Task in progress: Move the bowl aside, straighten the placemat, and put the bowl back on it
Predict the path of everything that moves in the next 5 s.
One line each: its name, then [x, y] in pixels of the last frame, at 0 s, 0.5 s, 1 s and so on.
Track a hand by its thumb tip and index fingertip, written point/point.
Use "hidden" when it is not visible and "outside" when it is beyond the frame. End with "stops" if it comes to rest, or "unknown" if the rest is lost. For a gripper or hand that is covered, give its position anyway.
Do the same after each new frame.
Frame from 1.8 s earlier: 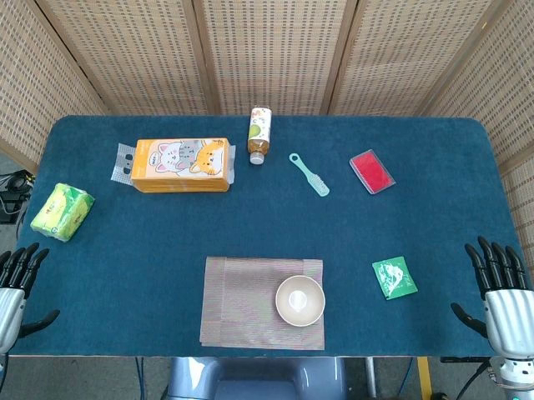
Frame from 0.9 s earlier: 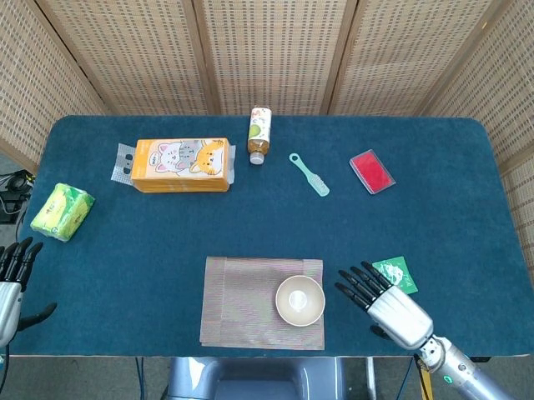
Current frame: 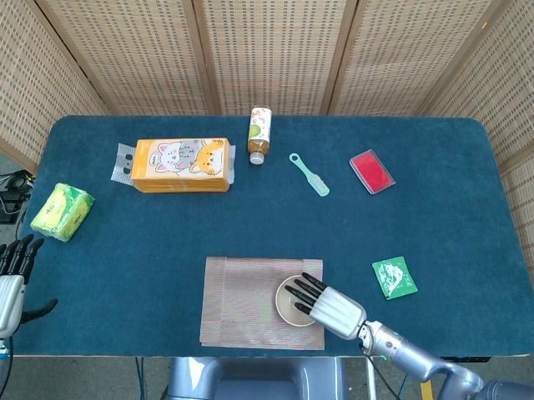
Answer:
beige bowl: [300, 301] [290, 295] [335, 245] [374, 206] [393, 208] [402, 214] stops
left robot hand: [57, 300]/[43, 239] [58, 299]/[45, 238] [59, 299]/[46, 238] [60, 299]/[48, 238] [62, 300]/[50, 239] [85, 301]/[86, 245] [138, 311]/[163, 271] [174, 332]/[202, 311] [190, 339]/[219, 322] [202, 340]/[231, 323] [209, 337]/[237, 321]
right robot hand: [310, 319]/[295, 305] [305, 312]/[298, 299] [348, 267]/[342, 252] [386, 231]/[381, 214] [403, 235]/[397, 208] [418, 253]/[412, 200] [434, 269]/[443, 212] [440, 275]/[451, 219] [443, 274]/[453, 218] stops

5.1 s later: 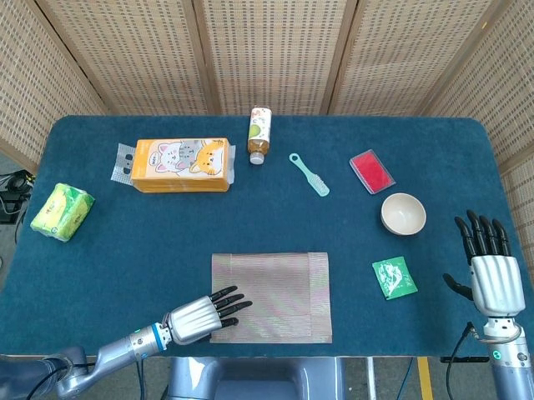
brown woven placemat: [270, 298] [272, 297] [273, 296] [274, 296] [273, 296] [270, 297] [269, 293] [255, 264] [234, 229] [229, 226] [229, 226]
left robot hand: [210, 337]/[238, 321] [215, 336]/[240, 322] [218, 336]/[241, 324] [221, 336]/[241, 325] [223, 335]/[240, 325] [229, 321]/[237, 313] [230, 265]/[238, 257] [201, 216]/[206, 206] [151, 203]/[151, 166] [112, 229]/[104, 167] [87, 260]/[76, 197]
right robot hand: [444, 275]/[456, 218] [444, 275]/[456, 218] [443, 276]/[455, 219] [443, 276]/[455, 219] [443, 276]/[455, 219] [442, 276]/[455, 219] [442, 276]/[455, 219] [441, 276]/[454, 220] [436, 279]/[445, 222] [406, 283]/[395, 230] [357, 281]/[328, 238]

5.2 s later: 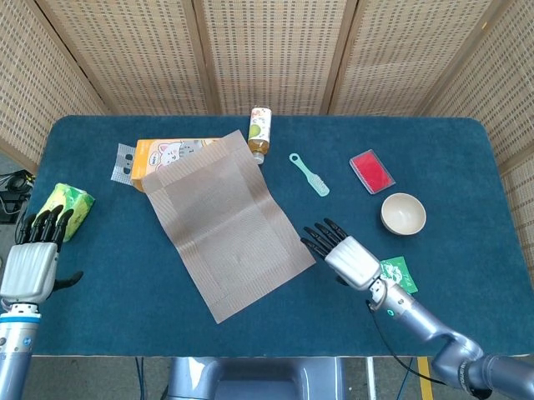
brown woven placemat: [229, 226] [229, 226] [228, 226] [226, 224] [217, 221] [223, 230] [245, 259] [273, 267] [278, 256] stops
left robot hand: [83, 273]/[73, 211] [82, 271]/[74, 208] [81, 269]/[72, 207] [81, 269]/[72, 207] [83, 269]/[73, 206] [85, 271]/[76, 208] [88, 274]/[81, 212] [92, 277]/[86, 214] [92, 275]/[87, 213] [113, 270]/[116, 211] [157, 264]/[175, 222]
right robot hand: [336, 279]/[301, 240] [309, 263]/[280, 237] [299, 261]/[272, 237] [292, 257]/[269, 237] [283, 254]/[271, 242] [287, 270]/[280, 261] [308, 303]/[300, 296] [345, 283]/[338, 281] [347, 231]/[325, 216] [380, 226]/[355, 185] [412, 259]/[408, 203]

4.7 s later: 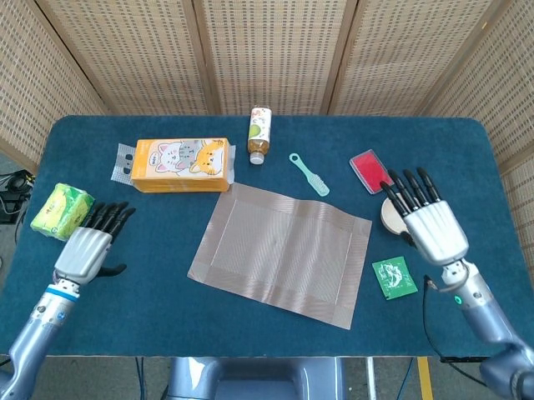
brown woven placemat: [280, 255] [280, 255] [280, 255] [280, 255] [286, 253] [288, 255] [285, 258] [270, 266] [256, 273] [253, 274] [252, 275]
left robot hand: [126, 266]/[135, 209] [178, 263]/[201, 230] [186, 269]/[213, 241] [189, 272]/[217, 246] [194, 270]/[219, 251] [202, 272]/[218, 258] [204, 281]/[214, 270] [194, 299]/[202, 289] [183, 310]/[191, 301] [174, 314]/[191, 294] [144, 293]/[165, 248]
right robot hand: [401, 234]/[381, 182] [420, 275]/[426, 217] [424, 275]/[434, 217] [424, 275]/[434, 217] [421, 276]/[431, 218] [421, 277]/[431, 219] [420, 278]/[431, 221] [420, 280]/[431, 222] stops

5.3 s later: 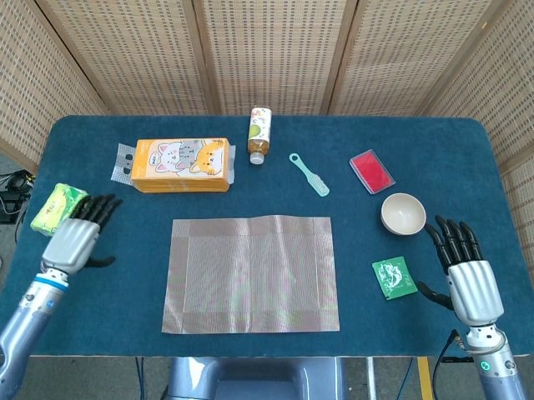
beige bowl: [403, 214] [403, 214] [403, 214] [403, 213] [397, 209] [354, 215] [277, 240] [252, 259] stops
left robot hand: [114, 258]/[122, 201] [80, 237]/[65, 176] [74, 240]/[56, 179] [77, 243]/[60, 182] [79, 244]/[63, 183] [82, 245]/[66, 184] [82, 246]/[68, 184] [82, 247]/[68, 185] [83, 247]/[69, 186] [80, 263]/[66, 202] [76, 283]/[59, 223]
right robot hand: [417, 283]/[425, 225] [417, 270]/[416, 214] [412, 254]/[410, 205] [403, 244]/[401, 215] [400, 236]/[399, 223] [363, 241]/[357, 227] [295, 259]/[280, 242] [268, 274]/[250, 257] [276, 277]/[245, 250] [338, 267]/[315, 224] [404, 258]/[400, 200]

